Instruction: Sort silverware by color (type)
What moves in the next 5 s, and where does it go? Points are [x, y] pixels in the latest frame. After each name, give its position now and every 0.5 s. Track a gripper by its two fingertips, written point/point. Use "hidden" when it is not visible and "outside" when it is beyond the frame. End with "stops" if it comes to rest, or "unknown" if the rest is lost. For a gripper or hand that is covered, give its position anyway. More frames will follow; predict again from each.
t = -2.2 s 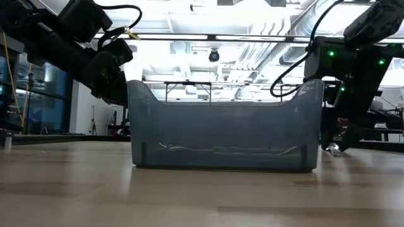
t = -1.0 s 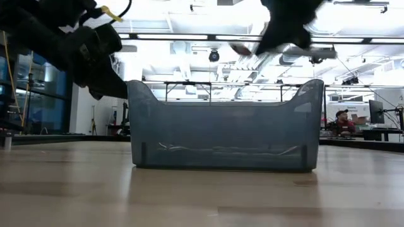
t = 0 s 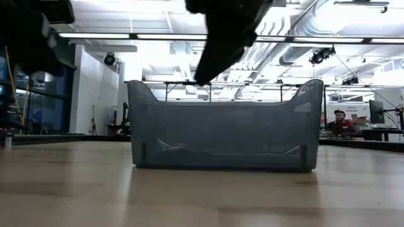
slim gray utensil: hidden hidden hidden hidden hidden hidden [185, 88] [206, 113] hidden hidden hidden
robot's left gripper: [64, 74]/[64, 74] outside outside outside outside [111, 102]/[111, 102] [190, 84]/[190, 84] [213, 108]/[213, 108] [214, 113]/[216, 114] [212, 90]/[213, 90] [172, 64]/[172, 64]
robot's right gripper: [197, 80]/[199, 83] [223, 63]/[223, 64] [261, 28]/[261, 28] [268, 22]/[268, 22] [268, 23]/[268, 23] [269, 25]/[269, 25] [269, 30]/[269, 30] [269, 47]/[269, 47] [264, 56]/[264, 56] [265, 71]/[265, 71] [293, 61]/[293, 61]

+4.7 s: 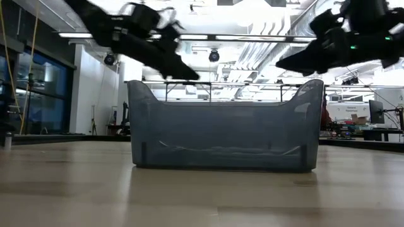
robot's left gripper: [202, 78]/[202, 78] [156, 60]/[156, 60] [122, 64]/[122, 64] [107, 57]/[107, 57] [106, 53]/[106, 53] [107, 57]/[107, 57] stops
robot's right gripper: [274, 66]/[274, 66] [298, 62]/[298, 62] [309, 61]/[309, 61] [308, 64]/[308, 64] [306, 68]/[306, 68] stops

